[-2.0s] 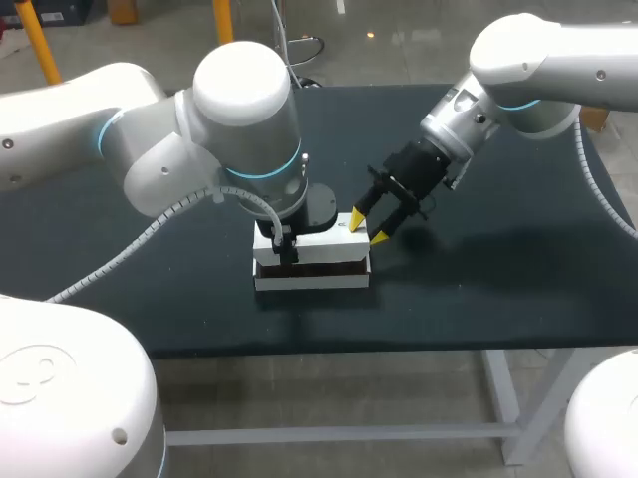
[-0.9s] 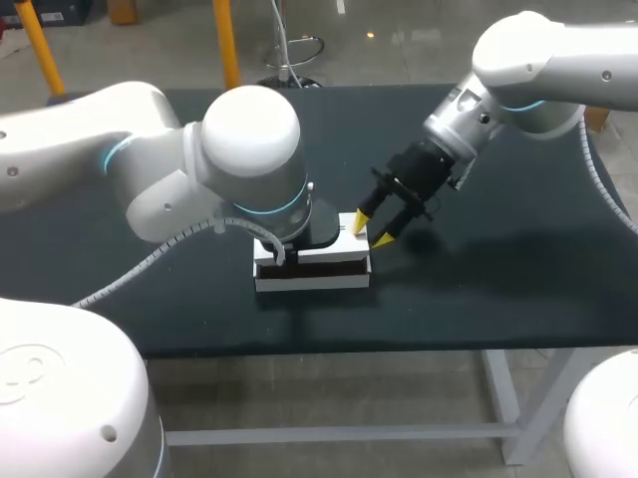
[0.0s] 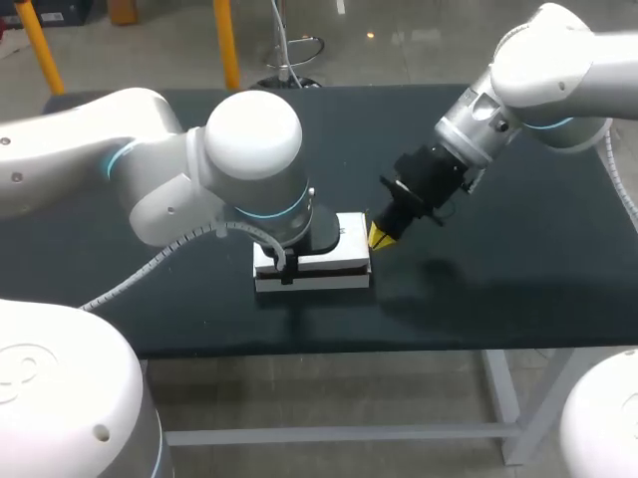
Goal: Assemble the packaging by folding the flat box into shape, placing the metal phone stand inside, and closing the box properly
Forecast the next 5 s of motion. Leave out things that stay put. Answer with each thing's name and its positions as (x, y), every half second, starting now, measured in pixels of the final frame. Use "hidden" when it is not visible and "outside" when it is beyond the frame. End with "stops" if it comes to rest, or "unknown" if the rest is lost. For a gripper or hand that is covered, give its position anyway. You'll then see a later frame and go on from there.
robot's left gripper: (291, 257) (291, 259) (291, 260) (290, 261) (289, 258) (271, 251) (271, 259) (271, 265) (271, 264) (276, 260) (286, 268)
robot's right gripper: (378, 244) (370, 253) (366, 252) (365, 255) (365, 256) (364, 257) (364, 260) (364, 267) (367, 263) (369, 261) (405, 235)

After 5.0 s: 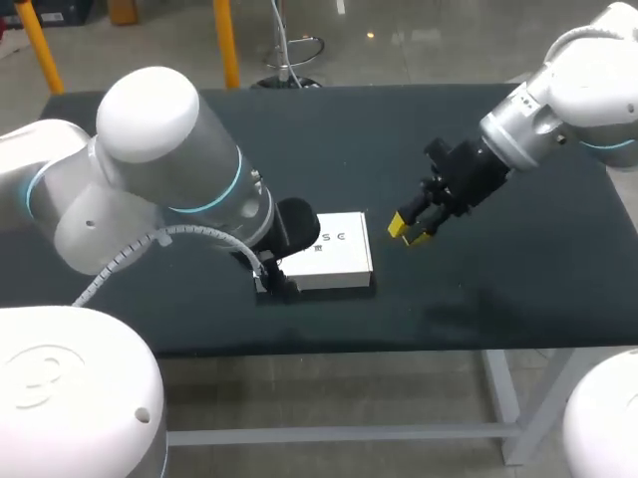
white cardboard box: (312, 251) (312, 251) (312, 251) (312, 251) (312, 251) (312, 251) (310, 241) (307, 223) (305, 203) (304, 181) (301, 158)
robot's left gripper: (286, 268) (290, 281) (310, 286) (326, 309) (322, 312) (313, 296) (308, 277) (304, 255) (302, 232) (301, 206) (296, 181)
robot's right gripper: (405, 235) (451, 235) (477, 236) (502, 228) (500, 234) (514, 232) stops

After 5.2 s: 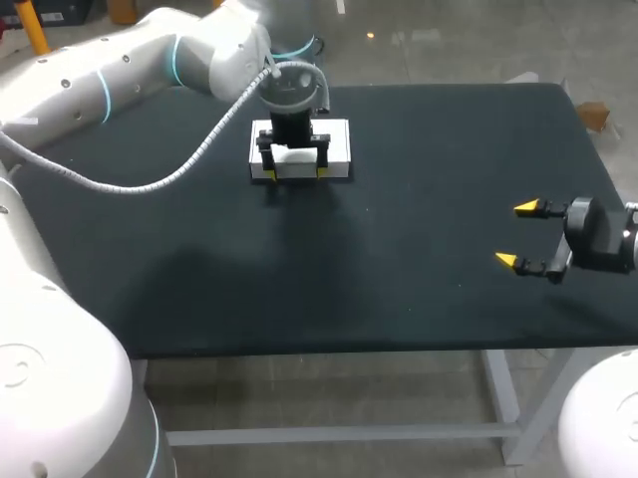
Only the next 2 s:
white cardboard box: (299, 149) (299, 131) stops
robot's left gripper: (295, 171) (294, 151) (299, 150) (288, 162) (264, 178)

